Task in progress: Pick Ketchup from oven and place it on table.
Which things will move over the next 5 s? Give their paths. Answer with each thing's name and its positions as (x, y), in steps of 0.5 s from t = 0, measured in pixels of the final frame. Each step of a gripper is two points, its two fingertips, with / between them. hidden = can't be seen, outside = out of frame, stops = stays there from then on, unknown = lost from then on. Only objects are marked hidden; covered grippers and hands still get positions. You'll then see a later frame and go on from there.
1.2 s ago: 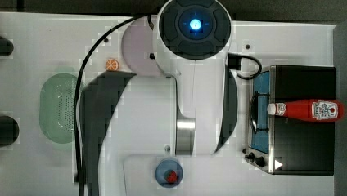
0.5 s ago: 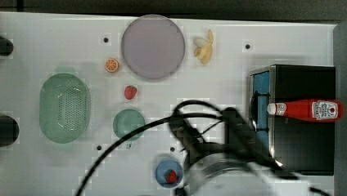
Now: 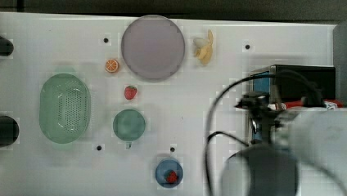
red ketchup bottle: (307, 110) (307, 110) (307, 110) (307, 110) (307, 110) (307, 110) (295, 101) (275, 89) hidden hidden hidden
gripper: (260, 142)/(247, 107) (291, 148)/(285, 116) (327, 130)/(323, 99) (315, 121)/(314, 92) (321, 122)/(322, 95) (319, 122)/(320, 102) (326, 115)/(325, 96) (296, 96)/(288, 72) (204, 80)/(189, 61) (167, 94)/(154, 78) (181, 117)/(171, 102)

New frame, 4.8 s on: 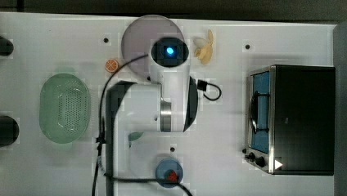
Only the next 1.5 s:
gripper: (175, 108)/(163, 92) (188, 122)/(180, 109) (188, 130)/(177, 113) (192, 105)/(179, 81)

